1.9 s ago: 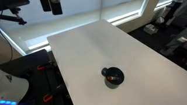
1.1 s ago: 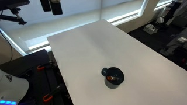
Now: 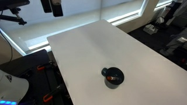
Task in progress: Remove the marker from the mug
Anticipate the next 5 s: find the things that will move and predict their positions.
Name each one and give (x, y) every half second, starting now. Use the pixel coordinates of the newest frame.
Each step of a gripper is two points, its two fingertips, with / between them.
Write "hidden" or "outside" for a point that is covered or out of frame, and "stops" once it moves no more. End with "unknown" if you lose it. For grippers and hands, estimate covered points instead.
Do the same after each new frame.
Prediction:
gripper: (59, 16)/(49, 12) (74, 29)/(64, 23) (77, 32)/(66, 25) (83, 41)/(74, 33) (95, 55)/(87, 45) (95, 53)/(87, 44) (99, 60)/(91, 50) (113, 68)/(105, 57) (116, 69)/(108, 58) (114, 74)/(107, 63) (117, 78)/(110, 67)

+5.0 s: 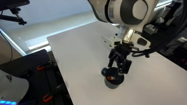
orange-capped marker: (113, 78) (113, 78) (113, 78) (113, 78) (113, 79) (113, 79) (112, 79) (111, 79) (111, 80) (111, 82) (111, 83)
dark teal mug: (113, 78) (113, 78) (113, 78) (113, 78) (113, 78) (113, 79) (113, 79) (112, 79) (113, 80) (114, 82) (115, 84)
gripper: (117, 78)/(110, 67) (116, 80)/(109, 69) (117, 83)/(110, 72) (116, 83)/(110, 74) (113, 81)/(111, 77) (112, 79)/(112, 79) (113, 82)/(110, 77) (115, 84)/(109, 74) (113, 84)/(109, 76) (111, 82)/(109, 79) (111, 82)/(110, 80)

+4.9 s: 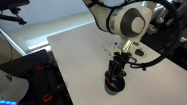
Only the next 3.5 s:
orange-capped marker: (111, 83) (112, 83) (120, 82) (131, 73) (124, 64) (116, 56) (106, 60) (102, 68)
dark teal mug: (115, 84) (115, 84) (118, 85) (121, 86) stops
gripper: (111, 82)/(110, 80) (111, 83)/(110, 80) (120, 79)/(118, 77) (132, 70)/(130, 68) (135, 61)/(133, 59) (116, 53)/(115, 52) (106, 57)/(105, 56) (102, 66)/(101, 64)

